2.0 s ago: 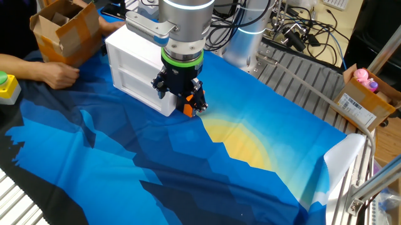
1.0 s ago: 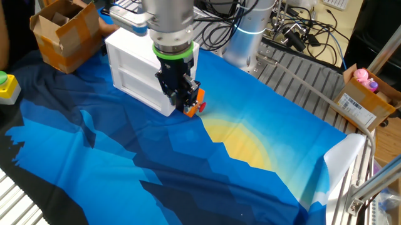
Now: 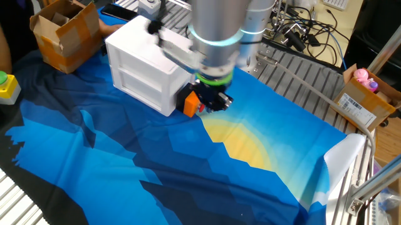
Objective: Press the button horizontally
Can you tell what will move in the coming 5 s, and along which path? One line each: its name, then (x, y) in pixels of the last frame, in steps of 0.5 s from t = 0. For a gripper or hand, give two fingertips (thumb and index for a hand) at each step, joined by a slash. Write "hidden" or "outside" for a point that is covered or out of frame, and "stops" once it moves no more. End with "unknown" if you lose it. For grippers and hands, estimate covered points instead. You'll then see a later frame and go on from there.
orange and black box with red button: (190, 101) (190, 101) (190, 101) (190, 101) (190, 101) (190, 101) (190, 101) (190, 101) (188, 100) (184, 97) (181, 96)
white plastic drawer unit: (151, 64) (151, 64) (151, 64) (151, 64) (151, 64) (151, 64) (151, 64) (151, 64) (150, 64) (147, 62) (144, 60)
gripper: (211, 110)/(211, 110) (213, 113)/(213, 113) (210, 111)/(210, 111) (209, 111)/(209, 111) (209, 111)/(209, 111) (209, 111)/(209, 111) (213, 113)/(213, 113) (211, 113)/(211, 113) (207, 109)/(207, 109) (201, 107)/(201, 107) (199, 108)/(199, 108)

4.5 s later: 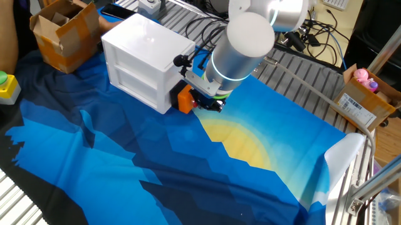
orange and black box with red button: (184, 97) (181, 96) (179, 94) (176, 94) (176, 94) (176, 94) (174, 92) (171, 91) (171, 90) (173, 91) (175, 92)
white plastic drawer unit: (147, 62) (144, 60) (141, 58) (138, 57) stops
human hand on the right: (122, 22)/(115, 32) (117, 23)/(112, 32) (113, 24)/(109, 32) (110, 23)/(107, 31) stops
gripper: (202, 107)/(202, 107) (200, 108)/(200, 108) (196, 106)/(196, 106) (194, 106)/(194, 106) (199, 107)/(199, 107) (198, 103)/(198, 103) (195, 100)/(195, 100) (191, 98)/(191, 98) (189, 99)/(189, 99) (192, 104)/(192, 104) (201, 107)/(201, 107)

